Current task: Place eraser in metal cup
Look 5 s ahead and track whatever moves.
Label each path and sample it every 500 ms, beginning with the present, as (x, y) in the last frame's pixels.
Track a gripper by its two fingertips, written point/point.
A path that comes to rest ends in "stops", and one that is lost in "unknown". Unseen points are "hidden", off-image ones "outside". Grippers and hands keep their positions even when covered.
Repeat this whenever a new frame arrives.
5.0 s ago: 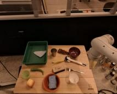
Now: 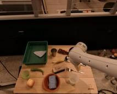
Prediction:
robot's right gripper: (78, 71)/(68, 61) (76, 71)/(66, 61) (74, 71)/(64, 62) (72, 72)/(62, 63) (71, 72)/(61, 64) (71, 72)/(60, 65) (70, 73)/(59, 66) (68, 74)/(58, 66) (66, 74)/(57, 65) (65, 75)/(57, 66) (63, 75)/(56, 67)

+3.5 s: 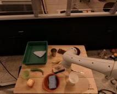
whiteboard eraser: (59, 70) (59, 70) (59, 70) (59, 70) (59, 70) (59, 70) (59, 68) (60, 67) (60, 66) (60, 64) (61, 63)
robot's right gripper: (68, 74)/(58, 66) (66, 74)/(57, 65) (65, 75)/(57, 66) (63, 75)/(56, 67) (60, 73)/(57, 70) (59, 71)/(58, 70) (61, 68)/(60, 67) (62, 66)/(62, 65) (64, 65)/(63, 64) (64, 62)/(63, 61) (64, 61)/(63, 60)

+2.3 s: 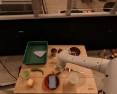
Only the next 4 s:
whiteboard eraser: (59, 70) (59, 69) (60, 68) (60, 66) (60, 65) (61, 63) (61, 62) (61, 61) (62, 59)
robot's right gripper: (58, 71)/(58, 71) (60, 69)/(59, 68) (61, 67)/(61, 66) (63, 65)/(63, 64) (63, 63)/(63, 62) (64, 61)/(64, 61) (63, 60)/(63, 59) (62, 59)/(62, 59) (62, 58)/(61, 57)

